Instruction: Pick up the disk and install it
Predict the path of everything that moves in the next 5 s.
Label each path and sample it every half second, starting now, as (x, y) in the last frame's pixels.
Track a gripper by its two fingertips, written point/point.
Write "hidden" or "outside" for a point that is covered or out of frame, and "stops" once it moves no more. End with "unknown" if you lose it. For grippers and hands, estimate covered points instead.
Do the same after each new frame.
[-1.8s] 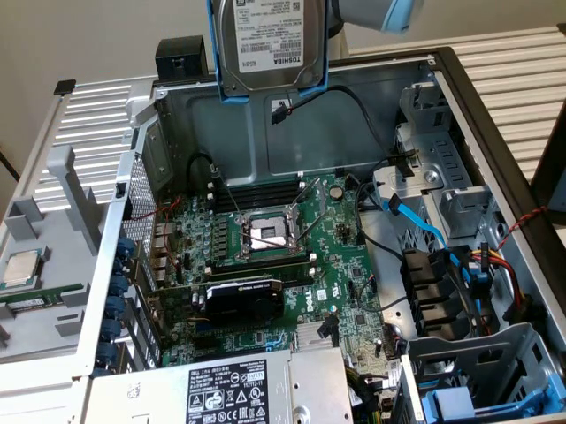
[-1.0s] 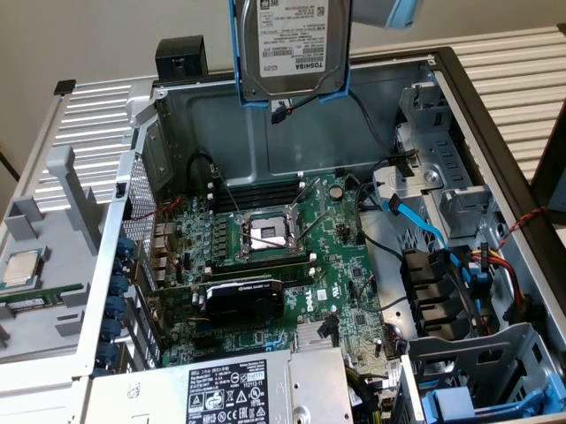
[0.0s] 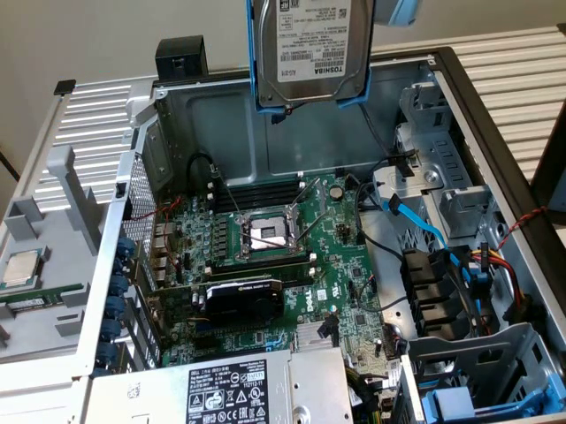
hard disk in blue caddy: (311, 13) (318, 17) (329, 20) (346, 22) (362, 24) (378, 26) (396, 26) (419, 27) (447, 28) (474, 29) (497, 32)

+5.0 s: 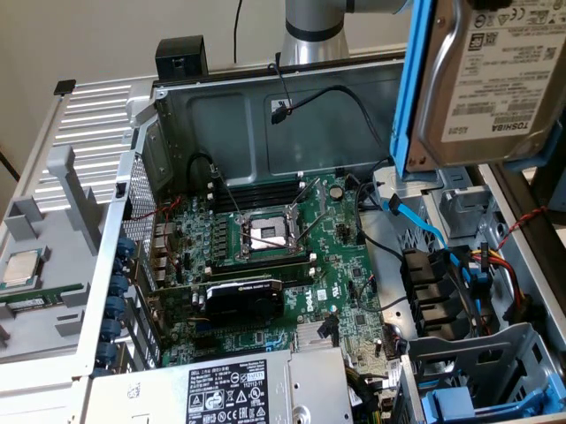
hard disk in blue caddy: (497, 32) (520, 35) (535, 38) (535, 38) (537, 38) (542, 36) (549, 35) (552, 48) (556, 72) (561, 102) (561, 126)
black two-finger gripper: (492, 7)/(486, 2) (517, 13)/(510, 6) (534, 18)/(526, 9) (534, 18)/(526, 9) (536, 18)/(528, 10) (539, 18)/(531, 9) (547, 18)/(539, 9) (550, 35)/(541, 25) (556, 63)/(545, 51) (562, 98)/(551, 84) (561, 125)/(550, 110)

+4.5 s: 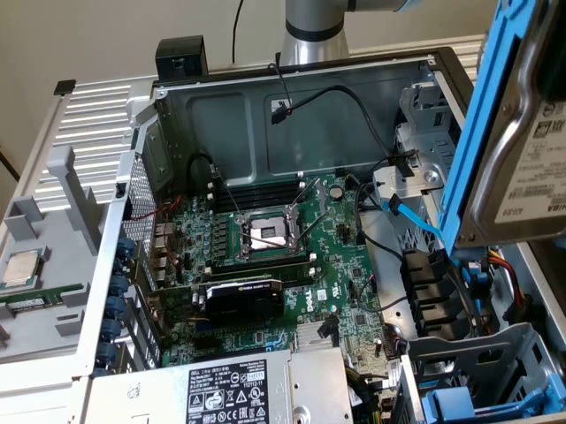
hard disk in blue caddy: (561, 102) (561, 126) (561, 150) (560, 172) (557, 184) (555, 197) (552, 209) (549, 221) (543, 233) (537, 244) (531, 251)
black two-finger gripper: (562, 98)/(551, 84) (561, 125)/(550, 110) (560, 152)/(549, 136) (558, 176)/(548, 159) (554, 189)/(544, 172) (550, 203)/(540, 185) (545, 216)/(536, 199) (541, 230)/(532, 212) (535, 242)/(527, 225) (528, 254)/(521, 237) (522, 262)/(514, 244)

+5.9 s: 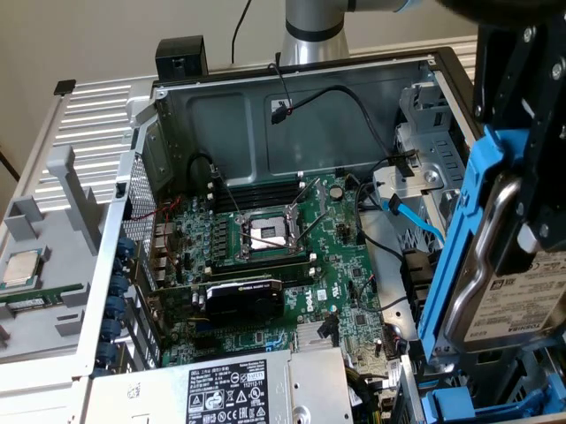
hard disk in blue caddy: (524, 261) (521, 265) (519, 268) (517, 269) (516, 271) (514, 273) (514, 276) (513, 278) (513, 280) stops
black two-finger gripper: (513, 272)/(506, 254) (509, 276)/(502, 258) (506, 278)/(499, 261) (504, 280)/(497, 262) (502, 282)/(495, 264) (500, 283)/(494, 266) (500, 287)/(493, 269) (499, 288)/(493, 271) (499, 291)/(493, 273) stops

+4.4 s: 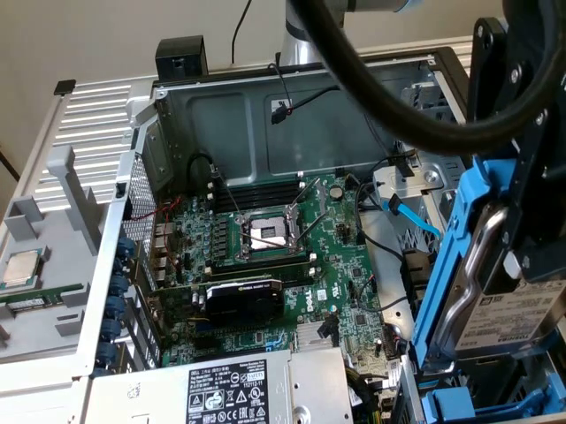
hard disk in blue caddy: (514, 282) (514, 283) (513, 285) (513, 287) (511, 289) (509, 291) (507, 293) (507, 295) (505, 297) stops
black two-finger gripper: (500, 292)/(493, 275) (499, 294)/(493, 276) (499, 296)/(493, 278) (499, 297)/(493, 280) (497, 299)/(491, 281) (494, 301)/(488, 283) (493, 302)/(487, 285) (493, 304)/(487, 287) (491, 306)/(485, 288) (488, 307)/(483, 290) (486, 308)/(481, 291)

